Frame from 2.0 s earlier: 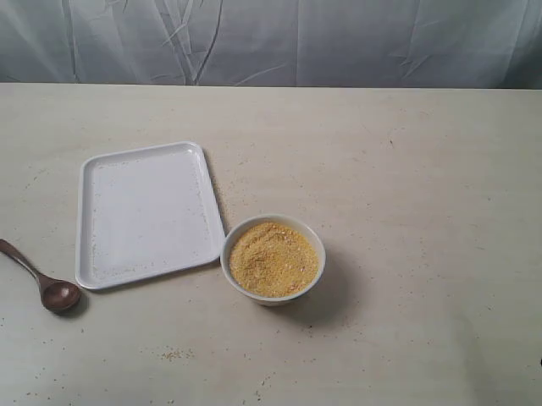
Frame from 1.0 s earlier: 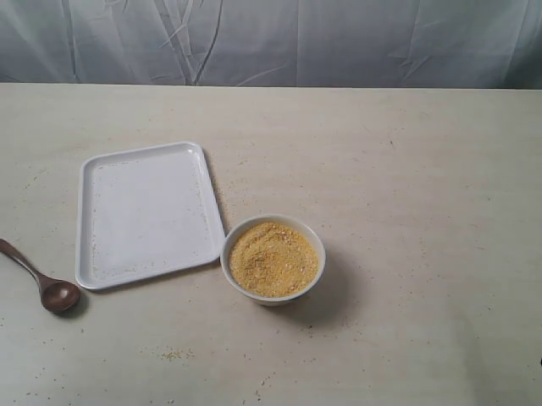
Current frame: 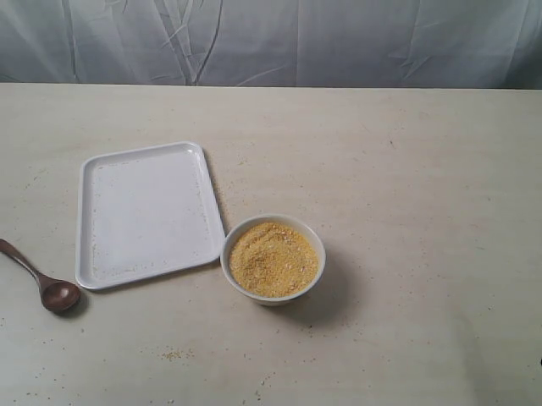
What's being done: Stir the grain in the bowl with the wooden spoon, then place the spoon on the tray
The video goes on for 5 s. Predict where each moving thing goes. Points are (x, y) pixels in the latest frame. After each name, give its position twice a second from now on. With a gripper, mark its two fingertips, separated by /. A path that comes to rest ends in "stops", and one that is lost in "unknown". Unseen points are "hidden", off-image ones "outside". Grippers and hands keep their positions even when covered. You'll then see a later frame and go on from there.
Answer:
dark wooden spoon: (40, 278) (40, 278) (40, 278) (40, 278) (40, 278) (40, 278) (39, 277) (47, 264) (103, 214) (191, 175) (234, 192)
white square tray: (147, 215) (147, 215) (147, 215) (147, 215) (147, 215) (147, 215) (151, 211) (166, 196) stops
robot's left gripper: outside outside outside outside (18, 265)/(18, 265) (8, 245)/outside (20, 245)/(0, 270) (13, 249)/(4, 260) (78, 200)/(70, 213) (162, 142)/(158, 156) (203, 199)/(202, 212)

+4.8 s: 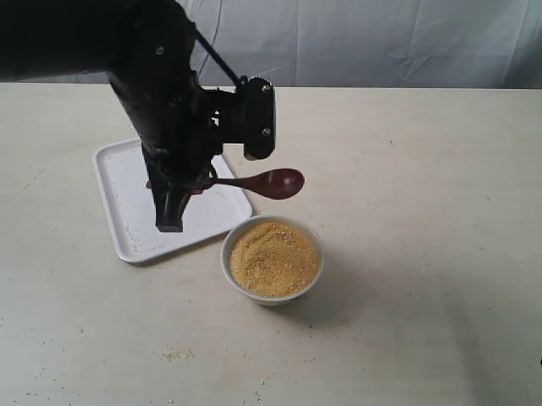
dark wooden spoon: (230, 183) (239, 205) (235, 223) (232, 240) (233, 250) (234, 244) (235, 239) stops
robot's left gripper: (198, 174)/(197, 188) (210, 208)/(211, 221) (220, 238)/(221, 249) (202, 243)/(202, 255) (201, 259)/(200, 270) (203, 242)/(203, 258) (199, 203)/(210, 236) (196, 94)/(234, 98) (79, 150)/(115, 128) (124, 197)/(151, 172) (166, 269)/(182, 227)

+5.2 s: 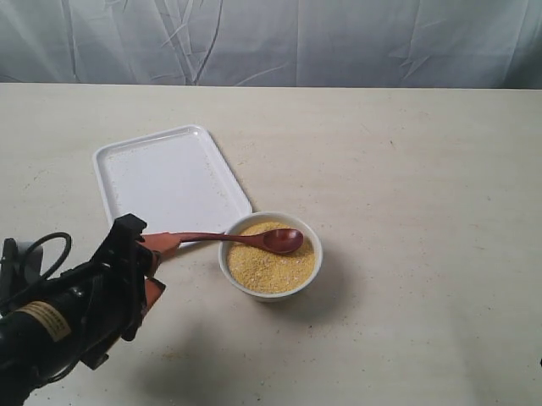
dark wooden spoon: (235, 239) (235, 239) (238, 236) (234, 212) (230, 189) (236, 177) (258, 184) (248, 214) (269, 206) (283, 204) (274, 212)
robot's left gripper: (162, 288)/(176, 243) (187, 268)/(200, 226) (190, 236)/(199, 204) (195, 217)/(195, 210) (203, 156)/(206, 150) (218, 160)/(225, 160) (249, 163)/(256, 163) (244, 181)/(252, 183) (265, 169)/(272, 171) (278, 157)/(285, 159) (278, 197)/(285, 200)

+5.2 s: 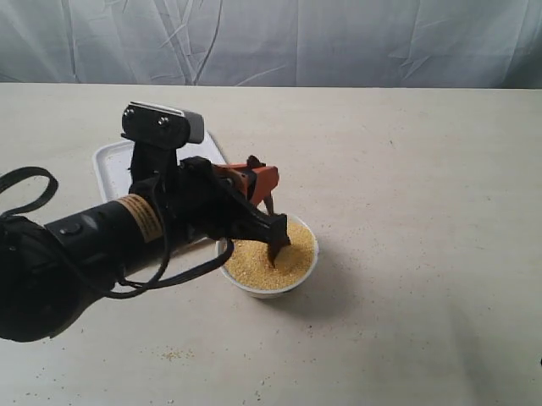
dark wooden spoon: (271, 216) (221, 186) (172, 156) (138, 143) (165, 191) (162, 207) stops
robot's left gripper: (270, 184)/(278, 186) (242, 176)/(250, 177) (193, 107)/(200, 106) (103, 81)/(111, 79) (152, 146)/(157, 142) (135, 172)/(160, 156) (120, 158)/(138, 151) (78, 127)/(78, 127) (29, 142)/(29, 143) (12, 126)/(13, 126) outside

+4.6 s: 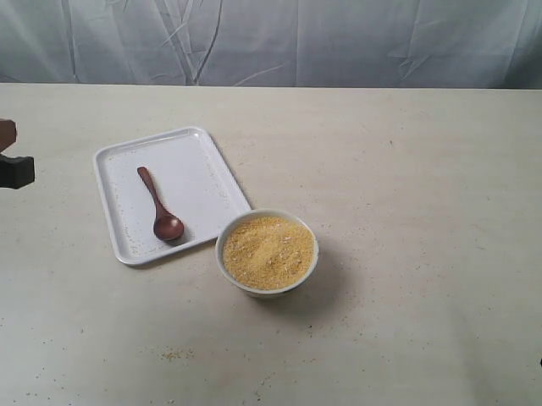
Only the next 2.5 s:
robot's left gripper: (11, 127)/(12, 127) outside outside outside stops

